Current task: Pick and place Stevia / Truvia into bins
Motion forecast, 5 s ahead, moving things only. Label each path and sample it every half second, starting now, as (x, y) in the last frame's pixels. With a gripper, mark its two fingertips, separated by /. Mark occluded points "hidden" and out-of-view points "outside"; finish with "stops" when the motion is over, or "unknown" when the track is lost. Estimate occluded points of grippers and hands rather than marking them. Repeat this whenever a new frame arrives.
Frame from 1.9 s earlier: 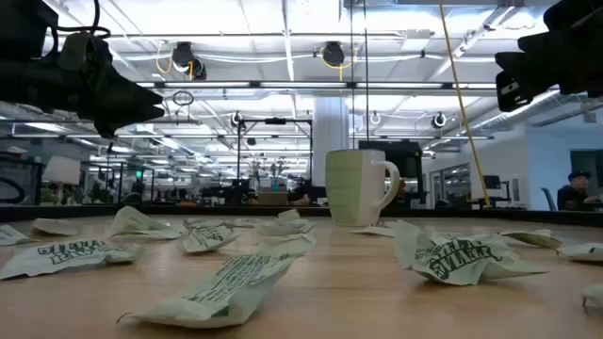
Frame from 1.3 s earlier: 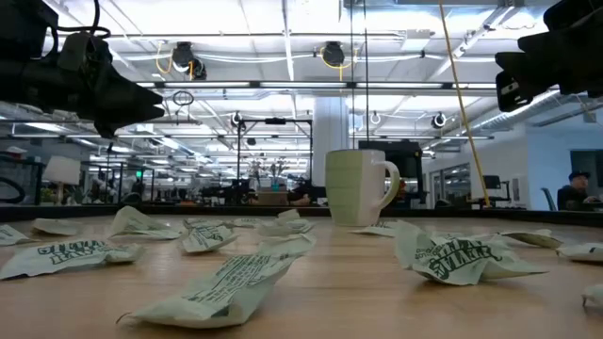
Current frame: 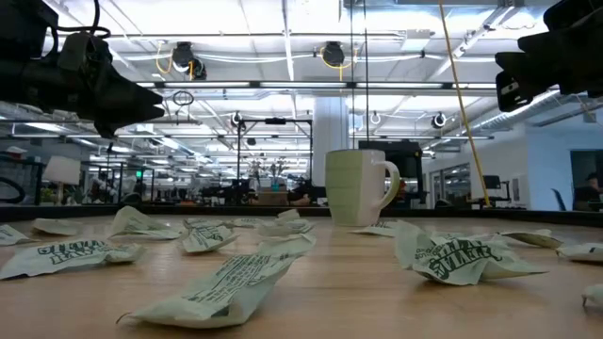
robot's left gripper: (164, 112)/(161, 100) (164, 112)/(161, 100) (164, 112)/(161, 100) (164, 112)/(161, 100) (164, 112)/(161, 100) (164, 112)/(161, 100) (164, 112)/(161, 100) (164, 112)/(162, 99) (163, 114)/(163, 98) (163, 114)/(162, 97) (182, 77)/(184, 62)
robot's right gripper: (513, 70)/(494, 81) (513, 70)/(494, 81) (513, 70)/(494, 81) (513, 70)/(494, 81) (513, 70)/(494, 81) (513, 70)/(494, 81) (513, 70)/(494, 81) (513, 70)/(494, 81) (512, 67)/(494, 80) (512, 63)/(493, 77) (514, 6)/(494, 22)

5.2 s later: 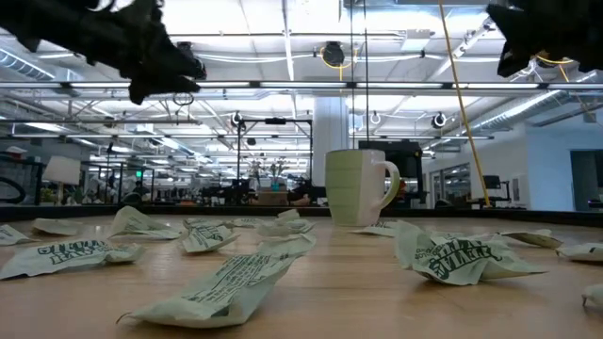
pale green Stevia packet: (245, 222) (245, 222) (245, 222) (245, 222) (250, 221) (223, 203) (139, 136) hidden hidden hidden hidden
robot's left gripper: (202, 90)/(206, 78) (214, 123)/(224, 115) (244, 110)/(250, 102) (235, 194)/(243, 192) (233, 222)/(241, 224) (231, 208)/(232, 208) (75, 113)/(75, 113) outside outside outside (37, 152)/(29, 142)
robot's right gripper: (489, 22)/(477, 33) (469, 19)/(462, 30) (431, 78)/(427, 86) (420, 108)/(413, 112) (415, 99)/(408, 100) (411, 90)/(405, 93) (412, 91)/(406, 94) (411, 90)/(405, 92) (404, 67)/(398, 70) (401, 57)/(396, 59) (401, 57)/(396, 59)

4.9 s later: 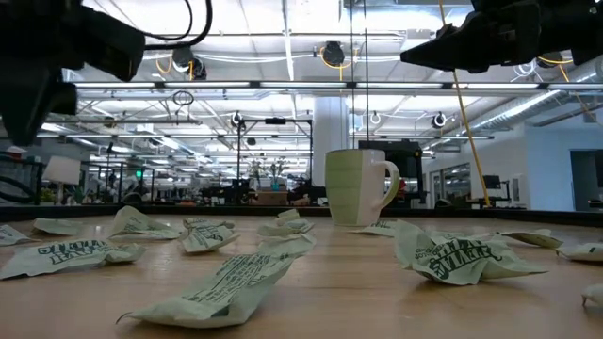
pale green Stevia packet: (9, 235) (9, 235) (11, 235) (14, 235) (16, 236) (15, 238) (22, 239) (66, 221) (100, 183) hidden hidden
pale green Stevia packet: (141, 225) (141, 225) (141, 225) (141, 225) (141, 225) (141, 225) (142, 225) (148, 224) (159, 224) stops
robot's left gripper: (22, 143)/(14, 131) (10, 195)/(1, 187) outside outside outside (45, 181)/(43, 178) outside (91, 245)/(84, 247) (104, 225)/(104, 225) outside outside

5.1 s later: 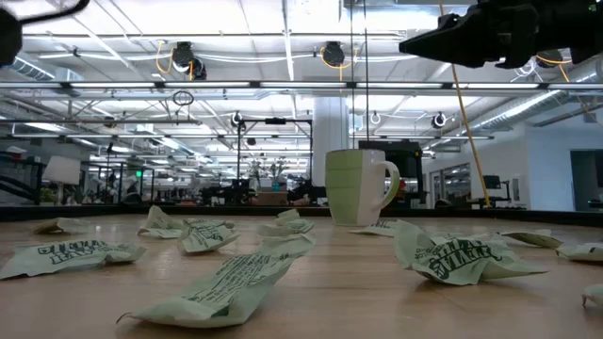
pale green Stevia packet: (62, 226) (62, 226) (62, 226) (62, 226) (61, 228) (59, 230) (59, 229) (59, 229) (60, 221) (64, 193) hidden
robot's left gripper: outside outside outside (61, 191)/(63, 189) (58, 221)/(60, 221) (51, 235)/(51, 235) (92, 178)/(92, 178) (38, 216)/(34, 219) (25, 240)/(24, 241) (21, 147)/(21, 147) outside
robot's right gripper: (399, 49)/(394, 49) (390, 43)/(388, 44) (371, 77)/(366, 80) (360, 83)/(355, 85) stops

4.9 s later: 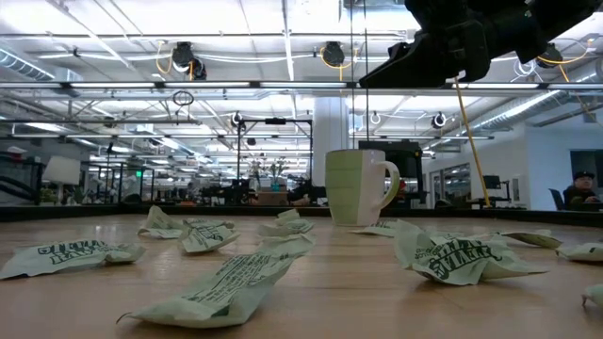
pale green Stevia packet: (287, 218) (287, 218) (287, 218) (287, 218) (287, 218) (287, 218) (287, 218) (266, 178) (238, 125) hidden hidden
robot's left gripper: outside outside outside (143, 123)/(143, 122) (257, 146)/(260, 144) (263, 167)/(266, 167) (293, 208)/(295, 210) (291, 219)/(292, 220) (236, 114)/(236, 114) outside outside
robot's right gripper: (361, 85)/(355, 86) (360, 83)/(355, 83) (360, 75)/(354, 77) (337, 111)/(331, 111) (366, 93)/(359, 98) (366, 93)/(360, 98) (358, 95)/(354, 98) (359, 96)/(355, 99) (359, 96)/(355, 99) (359, 96)/(354, 98) (353, 91)/(349, 91)

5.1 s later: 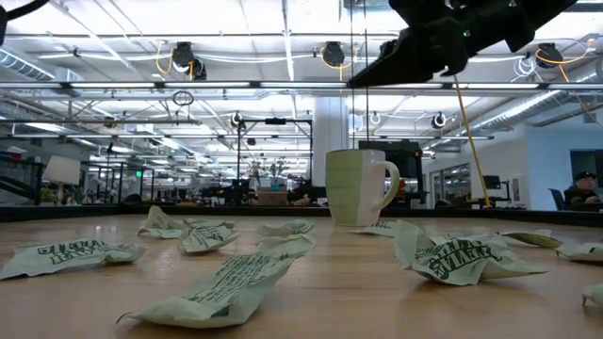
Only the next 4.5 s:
pale green Stevia packet: (162, 224) (162, 224) (162, 224) (166, 225) (153, 213) (6, 51) hidden hidden hidden hidden
robot's left gripper: outside outside (167, 139)/(165, 136) (158, 219)/(149, 223) (145, 218)/(144, 218) outside outside outside (115, 110)/(118, 108) (190, 152)/(194, 151)

